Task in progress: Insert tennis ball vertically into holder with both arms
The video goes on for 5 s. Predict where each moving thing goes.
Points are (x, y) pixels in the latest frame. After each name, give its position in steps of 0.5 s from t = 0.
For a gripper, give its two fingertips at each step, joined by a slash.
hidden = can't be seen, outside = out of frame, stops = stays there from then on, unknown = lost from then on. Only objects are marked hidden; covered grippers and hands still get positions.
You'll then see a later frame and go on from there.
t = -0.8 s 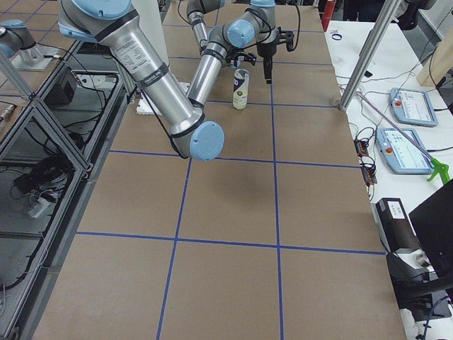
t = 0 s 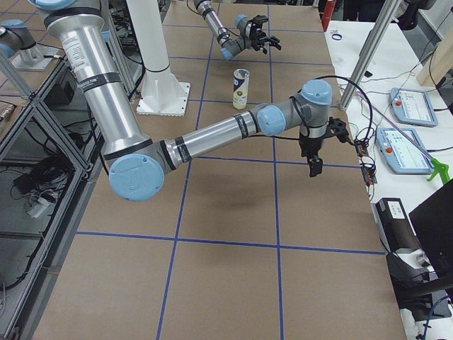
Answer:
robot's left gripper: (277, 52)/(264, 56) (283, 46)/(273, 51) (294, 28)/(286, 33) (296, 14)/(289, 20) (296, 1)/(289, 10) outside/(286, 2) outside outside outside outside/(260, 1) outside/(255, 1)
robot's right gripper: (304, 155)/(312, 173) (293, 193)/(300, 214) (286, 204)/(293, 226) (285, 206)/(292, 228) (286, 205)/(292, 228) (285, 206)/(291, 229) (282, 209)/(288, 232) (280, 211)/(286, 234) (277, 212)/(283, 235) (275, 211)/(280, 234) (265, 212)/(268, 235)

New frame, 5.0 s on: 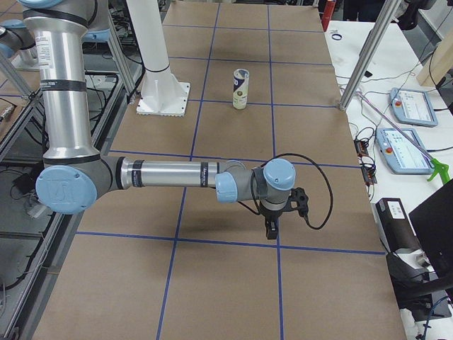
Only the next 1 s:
robot's right gripper: (266, 212)/(269, 235) (258, 217)/(259, 241) (255, 221)/(256, 245)

